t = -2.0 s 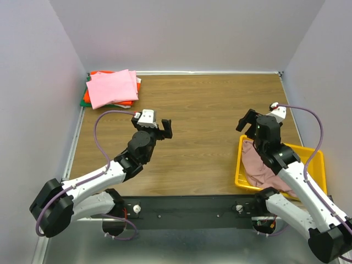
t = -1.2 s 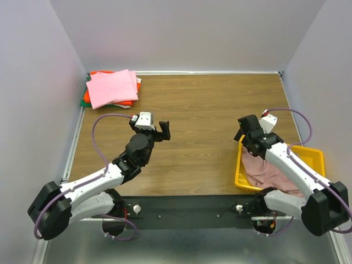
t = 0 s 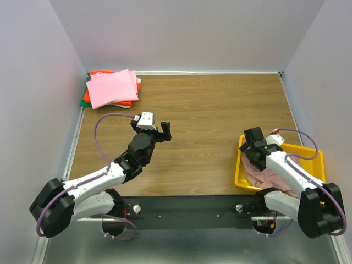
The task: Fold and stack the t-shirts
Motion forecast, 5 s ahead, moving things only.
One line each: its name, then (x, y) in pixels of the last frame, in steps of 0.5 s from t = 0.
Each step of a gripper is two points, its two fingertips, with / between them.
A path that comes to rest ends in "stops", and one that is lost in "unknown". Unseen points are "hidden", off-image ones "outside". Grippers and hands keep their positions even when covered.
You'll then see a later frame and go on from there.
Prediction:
dusty pink printed t-shirt: (268, 169) (268, 169) (268, 161) (271, 144) (260, 110) (244, 74) (204, 61) (191, 102) (191, 122) stops
robot's left gripper: (150, 122)/(169, 123) (150, 121)/(169, 122) (150, 121)/(169, 122) (150, 122)/(169, 122) (151, 122)/(170, 122) (151, 122)/(170, 122) (150, 121)/(170, 122) (151, 121)/(170, 122) (152, 121)/(172, 123) (165, 126)/(183, 131) (169, 128)/(182, 133)
robot's right gripper: (246, 150)/(259, 164) (249, 156)/(249, 156) (259, 132)/(259, 132) (279, 101)/(279, 101) (272, 60)/(272, 60) (258, 22)/(258, 22) (216, 9)/(216, 9) (201, 72)/(214, 74) (211, 119)/(228, 123) (206, 126)/(223, 130) (202, 126)/(217, 128)

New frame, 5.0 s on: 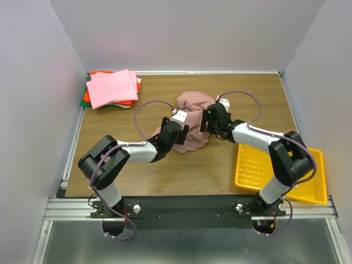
dusty pink printed t-shirt: (190, 122) (190, 122) (186, 125) (182, 128) (177, 128) stops
robot's left gripper: (169, 128)/(183, 133) (171, 130)/(171, 130) (158, 106)/(158, 106) (146, 86)/(158, 86) (164, 117)/(176, 119) (170, 148)/(180, 150) (171, 154)/(180, 156) (170, 157)/(179, 158) (173, 158)/(182, 160) (175, 153)/(184, 154) (178, 151)/(183, 152)
robot's right gripper: (202, 126)/(217, 128) (205, 125)/(205, 125) (205, 111)/(205, 111) (193, 105)/(206, 104) (201, 136)/(215, 135) (207, 160)/(216, 160) (207, 165)/(214, 164) (207, 168)/(212, 168) (211, 166)/(211, 166) stops

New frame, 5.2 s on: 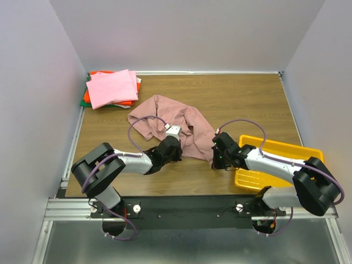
dusty pink printed t-shirt: (177, 128) (178, 127) (184, 127) (190, 122) (174, 108) (154, 127) (181, 122) (171, 63) (149, 124) (163, 121) (177, 119)
robot's left gripper: (181, 152)/(182, 152) (172, 126)/(172, 126) (129, 105)/(129, 105) (125, 87)/(125, 87) (80, 51)/(80, 51) (49, 52)/(49, 52) (127, 41)/(127, 41) (88, 30)/(88, 30) outside (139, 26)/(142, 27) (150, 82)/(166, 82)
robot's right gripper: (213, 166)/(213, 166) (218, 140)/(218, 140) (248, 100)/(248, 100) (260, 95)/(260, 95) (282, 65)/(282, 65) (286, 58)/(286, 58) (251, 61)/(251, 61) (283, 49)/(283, 49) (312, 38)/(312, 38) (253, 64)/(253, 64) (234, 81)/(251, 84)

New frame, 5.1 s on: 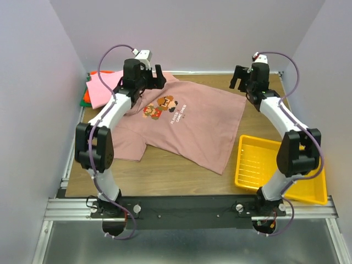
dusty pink printed t-shirt: (179, 118) (179, 118) (179, 118) (184, 118) stops
robot's left gripper: (150, 80)/(165, 80) (153, 115)/(168, 116) (157, 126)/(171, 127) (166, 132)/(180, 134) (163, 134)/(178, 135) (127, 144)/(141, 134) (120, 157)/(129, 146) (119, 162)/(126, 152) (119, 161)/(124, 154) (122, 155)/(122, 155) (121, 147)/(121, 147)
robot's right gripper: (232, 81)/(249, 84) (213, 112)/(228, 115) (213, 119)/(228, 123) (221, 114)/(236, 119) (224, 113)/(239, 118) (227, 110)/(242, 116) (231, 108)/(247, 115) (231, 111)/(247, 117) (231, 112)/(247, 119) (232, 112)/(248, 119) (225, 117)/(240, 121)

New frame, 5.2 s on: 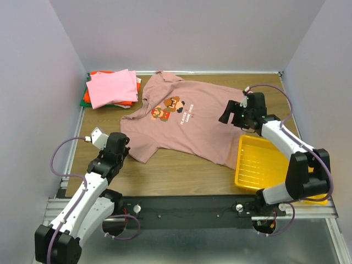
dusty pink printed t-shirt: (186, 118) (186, 118) (184, 118) (181, 119) (179, 120) (179, 120) (179, 120) (179, 120) (179, 120) (178, 121) (179, 124)
robot's left gripper: (123, 147)/(123, 147) (126, 147)/(126, 147) (118, 141)/(118, 141) (112, 138)/(112, 138) (109, 138)/(109, 138) (109, 138)/(109, 138) (109, 138)/(109, 138) (109, 138)/(109, 138) (109, 138)/(109, 138) (109, 139)/(109, 139) (108, 142)/(108, 142)
robot's right gripper: (220, 120)/(234, 124) (201, 142)/(216, 142) (191, 147)/(207, 146) (192, 148)/(209, 148) (214, 167)/(227, 167) (221, 172)/(230, 173) (223, 175)/(229, 176) (221, 174)/(227, 175) (220, 175)/(227, 177) (219, 176)/(219, 176) (226, 182)/(226, 182)

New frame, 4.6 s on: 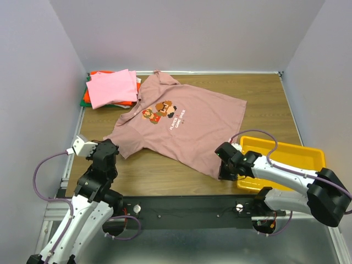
dusty pink printed t-shirt: (178, 122) (179, 125) (181, 123) (184, 120) (186, 118) (186, 117) stops
robot's left gripper: (108, 140)/(108, 140) (111, 140)/(111, 140) (126, 130)/(126, 130) (134, 111)/(134, 111) (135, 99)/(135, 99) (134, 97)/(134, 97) (132, 96)/(132, 96) (138, 90)/(138, 90) (139, 84)/(150, 78) (146, 108)/(157, 104) (149, 112)/(159, 109)
robot's right gripper: (220, 177)/(220, 177) (226, 181)/(226, 181) (227, 168)/(227, 168) (235, 152)/(235, 152) (240, 149)/(240, 149) (240, 148)/(240, 148) (241, 144)/(241, 144) (240, 142)/(240, 142) (229, 129)/(245, 133) (212, 129)/(227, 130) (193, 136)/(208, 135)

